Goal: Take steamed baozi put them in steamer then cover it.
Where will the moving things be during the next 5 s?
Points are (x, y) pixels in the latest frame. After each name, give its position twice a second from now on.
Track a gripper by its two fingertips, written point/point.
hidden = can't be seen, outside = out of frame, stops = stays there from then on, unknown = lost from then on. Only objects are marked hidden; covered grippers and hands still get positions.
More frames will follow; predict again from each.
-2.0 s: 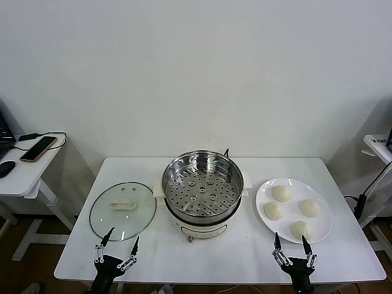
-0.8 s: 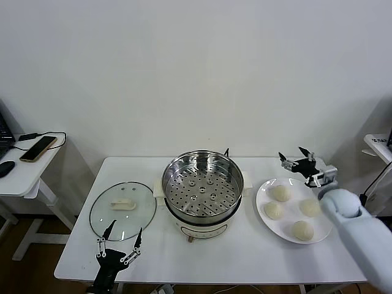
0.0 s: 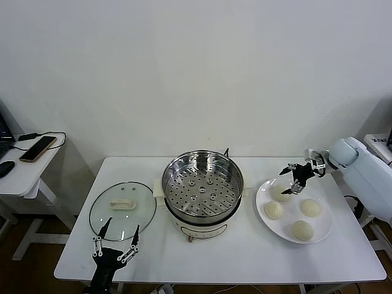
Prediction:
white baozi: (281, 193) (281, 193) (281, 193) (280, 176) (236, 149) (208, 162) (200, 170) stops
robot's left gripper: (110, 219)/(138, 226) (108, 219)/(137, 226) (107, 218)/(136, 225) (106, 216)/(136, 222) (106, 215)/(136, 221) (103, 212)/(134, 219) (100, 212)/(131, 218) stops
robot's right gripper: (285, 177)/(287, 196) (284, 183)/(289, 201) (283, 186)/(287, 202) (273, 165)/(282, 179) (227, 147)/(242, 156) (202, 162)/(219, 166) (195, 170)/(212, 173) (196, 164)/(217, 170) (241, 148)/(257, 164) (270, 176)/(280, 195) (275, 194)/(283, 213)

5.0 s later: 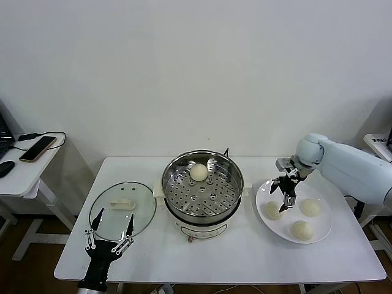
white baozi: (274, 210) (274, 210) (274, 207) (264, 179) (223, 164) (192, 180) (181, 192) stops
robot's left gripper: (102, 210)/(132, 216) (101, 211)/(132, 216) (101, 209)/(132, 214) (104, 206)/(135, 212) (107, 204)/(137, 210) (105, 203)/(136, 209) (103, 203)/(134, 209) (104, 202)/(135, 209) (107, 203)/(138, 210) (107, 206)/(138, 211) (106, 208)/(137, 214)
robot's right gripper: (275, 194)/(283, 213) (273, 201)/(280, 220) (275, 198)/(281, 213) (263, 165)/(271, 180) (218, 159)/(227, 174) (189, 176)/(197, 191) (181, 184)/(189, 201) (198, 166)/(209, 185) (266, 162)/(279, 182) (295, 196)/(307, 216) (299, 216)/(311, 236)

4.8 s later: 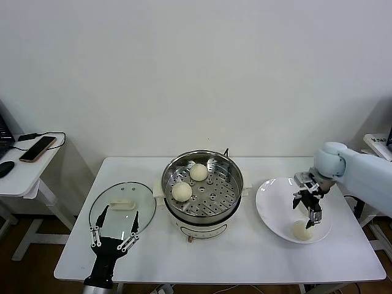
white baozi: (302, 230) (302, 230) (295, 207) (270, 179) (226, 170) (209, 195) (209, 205) stops
robot's right gripper: (298, 209)/(310, 230) (300, 220)/(312, 240) (302, 213)/(312, 229) (267, 160)/(280, 175) (213, 165)/(232, 173) (204, 195)/(223, 195) (203, 206)/(224, 203) (205, 187)/(229, 188) (257, 152)/(275, 169) (302, 173)/(313, 192) (311, 193)/(320, 212)

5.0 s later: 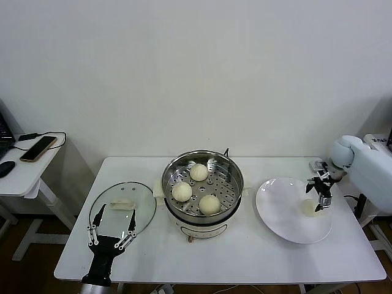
white baozi: (310, 208) (310, 205) (311, 203) (275, 165) (231, 163) (228, 171) (224, 179) (223, 182) stops
robot's left gripper: (103, 206)/(134, 211) (100, 205)/(131, 210) (99, 203)/(131, 208) (103, 201)/(134, 207) (105, 200)/(136, 206) (100, 199)/(131, 205) (97, 199)/(129, 204) (95, 199)/(128, 203) (96, 196)/(128, 201) (94, 188)/(125, 195) (100, 188)/(122, 200)
robot's right gripper: (311, 193)/(320, 212) (311, 199)/(318, 217) (312, 195)/(318, 211) (279, 160)/(286, 175) (235, 155)/(243, 170) (223, 167)/(232, 180) (224, 174)/(233, 186) (221, 172)/(233, 189) (204, 154)/(214, 174) (207, 92)/(196, 115) (297, 107)/(271, 114)

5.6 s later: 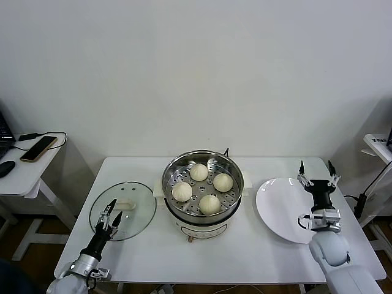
glass lid with white handle: (123, 211) (123, 211) (123, 211) (123, 211) (119, 208) (110, 187) (134, 182) (167, 181) (200, 179) (202, 180) (203, 181)
robot's left gripper: (115, 201)/(122, 213) (120, 197)/(124, 208) (120, 191)/(124, 202) (123, 185)/(126, 196) (123, 188)/(124, 192) (109, 174)/(110, 176) (130, 144)/(132, 146) (181, 153)/(182, 155) (196, 154)/(196, 157) (204, 154)/(204, 156) (204, 156)/(204, 158)
robot's right gripper: (332, 162)/(304, 161) (339, 177)/(311, 175) (338, 183)/(310, 181) (336, 184)/(309, 182) (334, 183)/(307, 182) (329, 182)/(302, 181) (323, 185)/(297, 185) (318, 187)/(292, 187) (314, 189)/(289, 189) stops

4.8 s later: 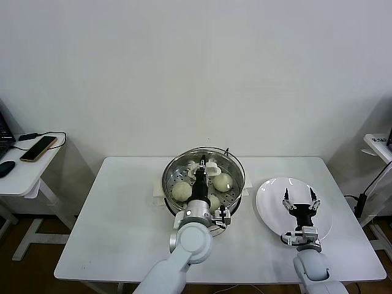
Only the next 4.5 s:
robot's left gripper: (204, 155)/(204, 158) (203, 157)/(203, 159) (204, 157)/(204, 160) (204, 157)/(204, 161) (203, 152)/(203, 166) (198, 156)/(201, 175) (156, 138)/(173, 156) (110, 150)/(135, 158) (97, 166)/(123, 171) (100, 181)/(126, 186)
robot's right gripper: (313, 190)/(289, 190) (313, 189)/(289, 188) (313, 188)/(289, 188) (312, 187)/(288, 187) (312, 187)/(288, 186) (312, 186)/(288, 185) (308, 188)/(285, 187) (301, 195)/(278, 193) (303, 199)/(280, 197) (306, 205)/(283, 202)

